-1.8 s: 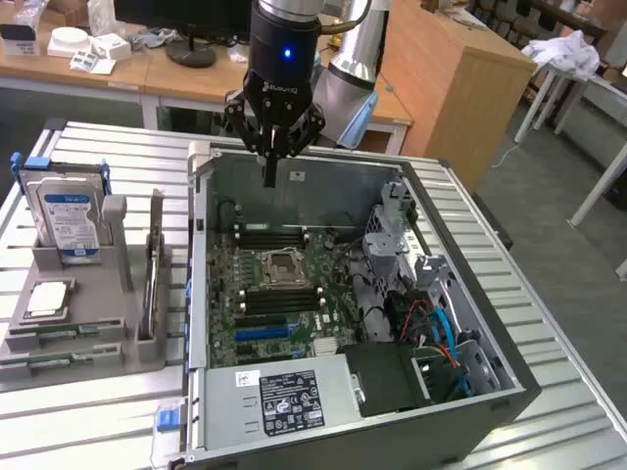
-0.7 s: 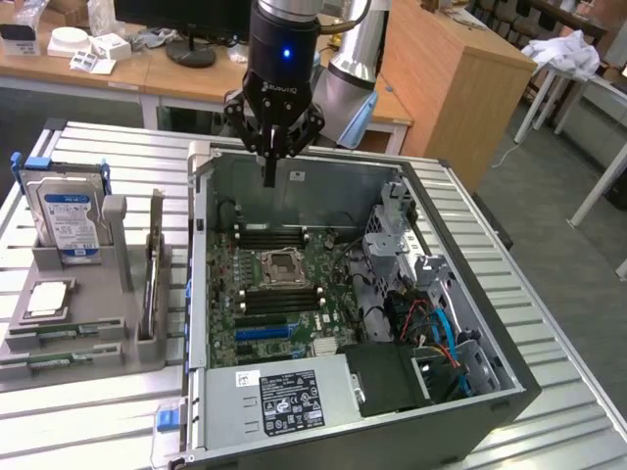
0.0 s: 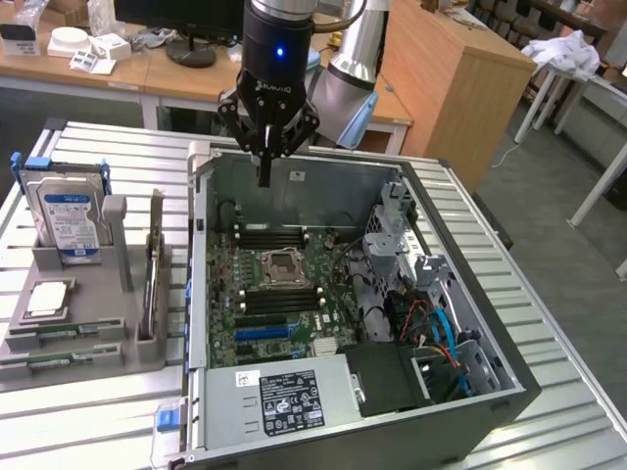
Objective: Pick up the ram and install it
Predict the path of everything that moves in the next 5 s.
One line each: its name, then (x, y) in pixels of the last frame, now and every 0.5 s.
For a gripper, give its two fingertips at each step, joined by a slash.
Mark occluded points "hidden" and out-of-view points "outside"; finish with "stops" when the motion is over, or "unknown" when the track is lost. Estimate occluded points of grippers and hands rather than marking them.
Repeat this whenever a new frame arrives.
black robot gripper: (262, 186)/(266, 186) (255, 185)/(259, 185) (247, 185)/(252, 185) (239, 185)/(244, 185) (230, 184)/(235, 184) (220, 183)/(225, 183) (206, 183)/(211, 183) (191, 182)/(196, 182) (180, 182)/(186, 182) (170, 181)/(176, 181) (160, 181)/(166, 181)

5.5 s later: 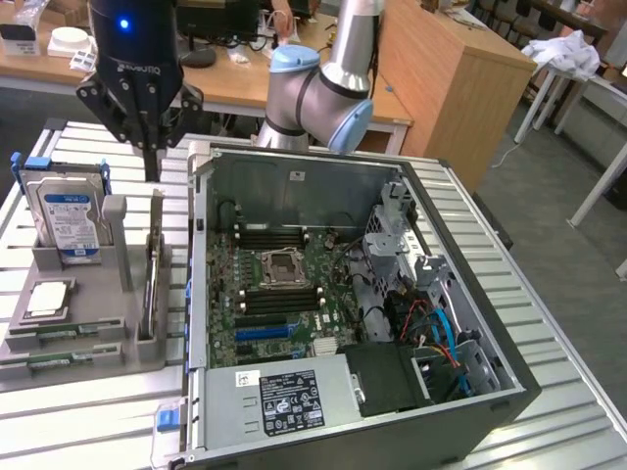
black robot gripper: (150, 180)/(156, 180) (139, 180)/(145, 180) (129, 179)/(135, 179) (117, 178)/(123, 178) (106, 178)/(112, 178) (95, 178)/(101, 178) (84, 177)/(90, 177) (74, 177)/(80, 177) (65, 177)/(71, 177) (55, 176)/(61, 176) (45, 176)/(51, 176)

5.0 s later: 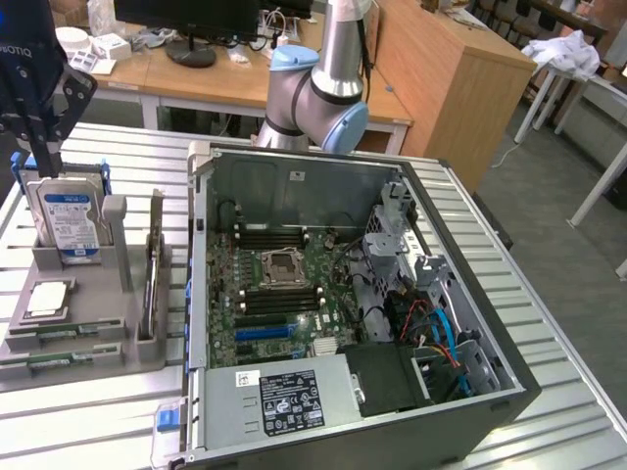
black robot gripper: (45, 176)/(51, 176) (45, 177)/(51, 177) (43, 178)/(49, 178) (42, 182)/(47, 182) (40, 185)/(46, 185) stops

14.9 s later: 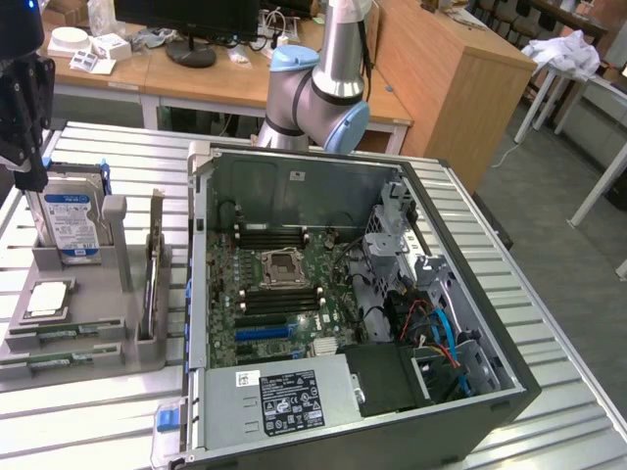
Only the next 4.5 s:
black robot gripper: (29, 189)/(33, 186) (29, 189)/(33, 186) (29, 189)/(33, 186) (29, 189)/(33, 186) (29, 189)/(34, 186) (28, 192)/(35, 183) (27, 194)/(36, 181) (25, 196)/(37, 179) (26, 199)/(38, 182) (27, 202)/(39, 185)

